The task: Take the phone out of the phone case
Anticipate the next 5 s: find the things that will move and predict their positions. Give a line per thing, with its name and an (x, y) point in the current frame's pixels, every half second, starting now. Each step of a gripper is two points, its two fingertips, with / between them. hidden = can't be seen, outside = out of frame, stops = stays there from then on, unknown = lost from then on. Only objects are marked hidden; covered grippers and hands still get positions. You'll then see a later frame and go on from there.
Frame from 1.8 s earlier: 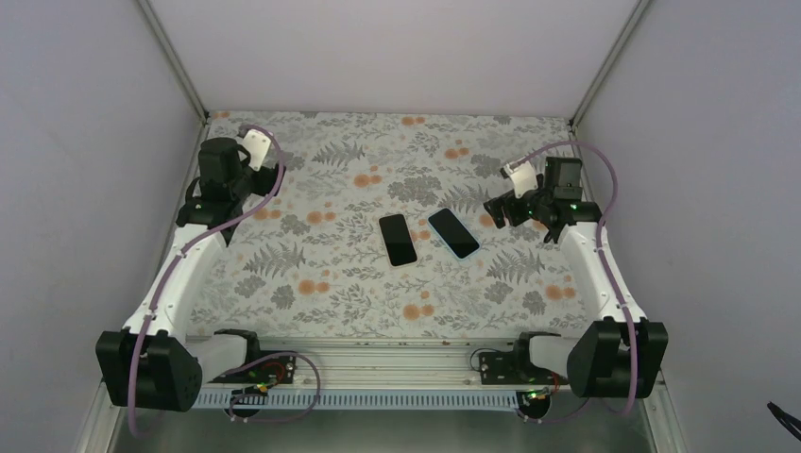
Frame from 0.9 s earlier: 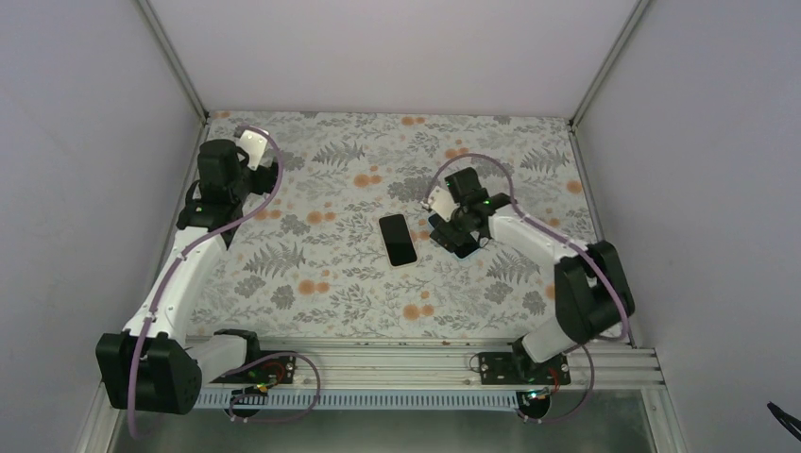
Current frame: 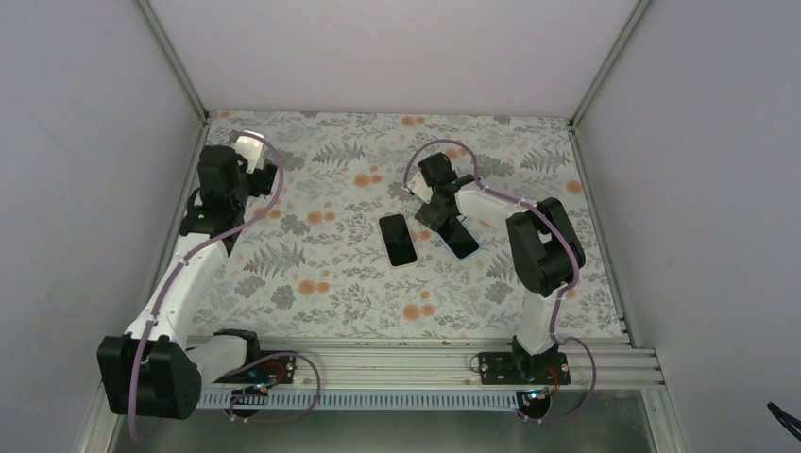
black phone: (453, 233) (453, 233) (458, 233) (474, 241) (477, 259) (478, 268) stops
light blue phone case: (453, 233) (453, 233) (458, 233) (474, 241) (477, 259) (478, 268) stops
robot's left gripper: (220, 147)/(265, 160) (220, 148)/(265, 162) (222, 148)/(266, 162) (222, 148)/(267, 163) (226, 149)/(270, 165) (234, 149)/(276, 167) (249, 152)/(287, 176) (252, 155)/(289, 179) (258, 159)/(294, 185) (263, 163)/(297, 190) (266, 163)/(300, 190)
robot's right gripper: (427, 218)/(447, 189) (423, 222)/(443, 193) (434, 217)/(456, 190) (467, 218)/(493, 194) (485, 244)/(511, 220) (488, 253)/(512, 224) (484, 286)/(495, 251) (481, 283)/(486, 248) (479, 283)/(484, 251) (481, 286)/(485, 253) (483, 284)/(488, 257)

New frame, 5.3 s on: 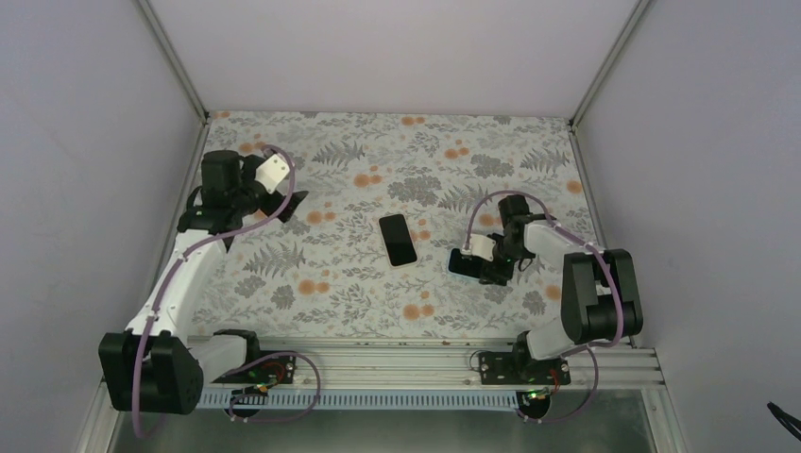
black phone: (477, 265) (460, 236) (441, 214) (423, 205) (408, 198) (406, 198) (403, 200) (386, 206) (383, 225) stops
light blue phone case: (477, 265) (460, 236) (441, 214) (423, 205) (408, 198) (406, 198) (403, 200) (386, 206) (383, 225) stops
robot's left gripper: (276, 165)/(306, 193) (348, 168)/(357, 198) (382, 191)/(389, 209) (384, 189)/(395, 202) (389, 192)/(395, 200) (388, 196)/(390, 198) (386, 201)/(387, 202) (370, 209)/(370, 212) (368, 222)/(368, 226) (370, 222)/(370, 226) (372, 227)/(372, 231)
robot's right gripper: (482, 281)/(486, 256) (460, 253)/(467, 225) (443, 229)/(453, 201) (425, 221)/(436, 193) (407, 211)/(417, 184) (406, 209)/(416, 182) (404, 221)/(415, 180) (428, 233)/(435, 193) (427, 255)/(426, 220) (425, 248)/(424, 214) (422, 243)/(424, 209)

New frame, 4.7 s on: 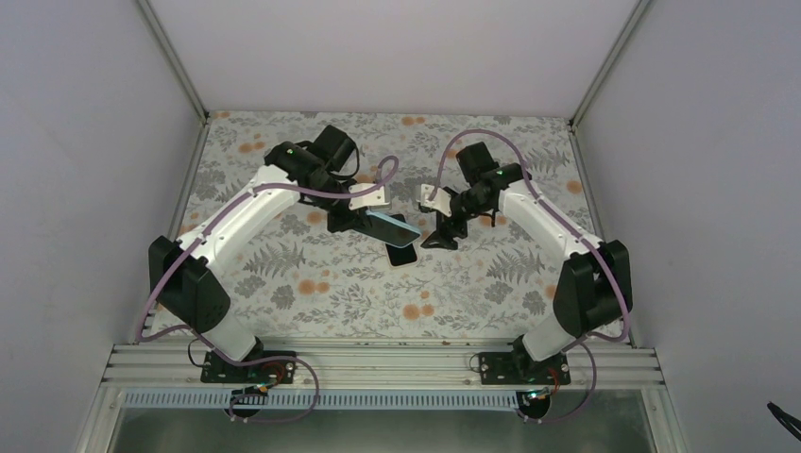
robot's right gripper: (423, 245)/(424, 212) (422, 242)/(424, 209) (422, 240)/(424, 208) (425, 225)/(430, 196) (435, 232)/(441, 202) (434, 245)/(441, 211) (432, 236)/(440, 202) (428, 222)/(438, 190) (420, 229)/(422, 196) (408, 236)/(402, 208) (396, 230)/(394, 224)

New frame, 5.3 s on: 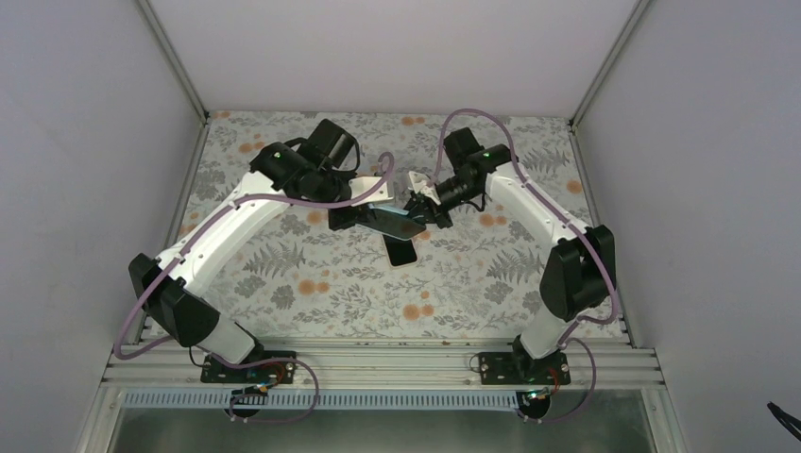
black phone: (392, 222) (400, 193) (410, 159) (420, 126) (424, 117) (426, 112) stops
light blue phone case: (392, 222) (401, 193) (411, 159) (422, 126) (425, 117) (427, 112) stops
robot's left gripper: (373, 213)/(373, 218) (372, 166)/(378, 202) (350, 130)/(369, 177) (396, 142)/(413, 186) (416, 126)/(437, 167) (415, 119)/(441, 156) (412, 114)/(440, 150) stops
robot's right gripper: (397, 226)/(397, 224) (409, 218)/(409, 216) (421, 184)/(422, 183) (427, 139)/(428, 138) (433, 127)/(434, 127) stops

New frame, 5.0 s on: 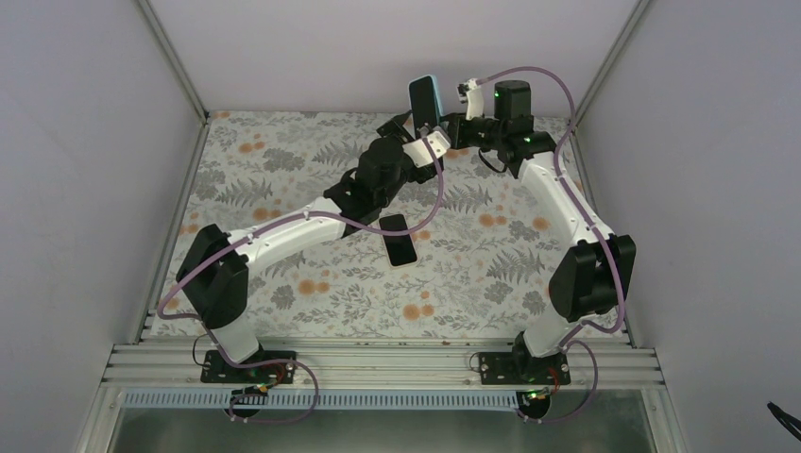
black phone: (425, 108) (424, 101) (426, 99) (427, 98) (426, 97) (426, 95) (421, 98) (410, 106) (390, 115) (360, 125) (315, 151)
light blue phone case: (427, 108) (425, 101) (427, 99) (428, 98) (428, 97) (427, 95) (422, 98) (411, 106) (419, 119) (436, 135) (448, 175)
robot's left gripper: (410, 112)/(440, 146) (405, 107)/(435, 135) (408, 112)/(429, 125) (423, 120)/(433, 126) (428, 120)/(434, 124) (431, 122)/(433, 123) (428, 123)/(431, 124) (417, 129)/(420, 131) (406, 127)/(408, 129) (378, 125)/(381, 126) (325, 174)/(325, 175)
robot's right gripper: (430, 125)/(432, 125) (429, 117)/(430, 116) (424, 113)/(425, 113) (425, 116)/(426, 115) (426, 113)/(427, 113) (426, 113)/(427, 113) (424, 114)/(425, 114) (417, 121)/(418, 121) (423, 126)/(424, 126) (442, 138)/(444, 138) (453, 201)/(455, 201)

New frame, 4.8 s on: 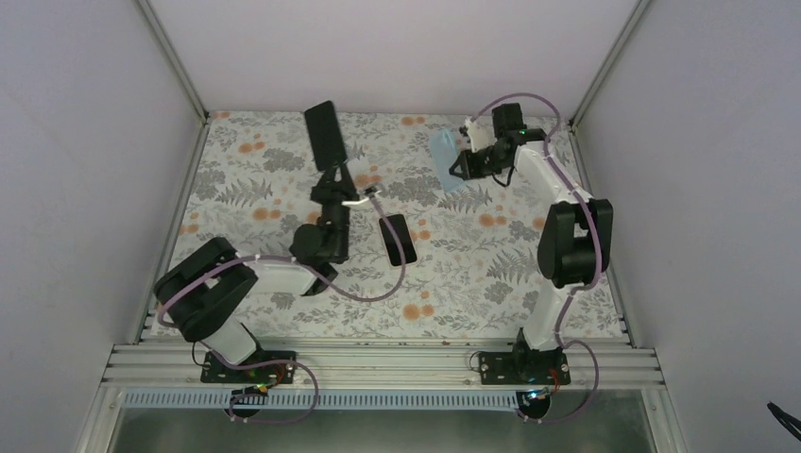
black phone: (325, 136) (314, 179) (313, 221) (325, 226) stops
light blue phone case: (446, 160) (454, 188) (462, 207) (466, 213) stops
phone in cream case: (398, 239) (398, 239) (398, 239) (398, 239) (398, 239) (398, 239) (398, 239) (398, 239) (403, 241) (412, 253) (419, 267)
robot's left gripper: (340, 155)/(342, 156) (323, 215)/(323, 217) (323, 231)/(323, 233) (339, 230)/(339, 250) (361, 228)/(361, 267) (327, 138)/(350, 182) (283, 150)/(316, 188) (255, 145)/(296, 178) (253, 148)/(293, 180) stops
robot's right gripper: (451, 172)/(453, 172) (460, 215)/(461, 215) (470, 218)/(474, 218) (475, 220)/(494, 216) (484, 197)/(518, 180) (411, 236)/(436, 218) (397, 236)/(420, 221) (372, 241)/(392, 211) (379, 225)/(400, 197) (421, 235)/(443, 208) (436, 257)/(456, 227)

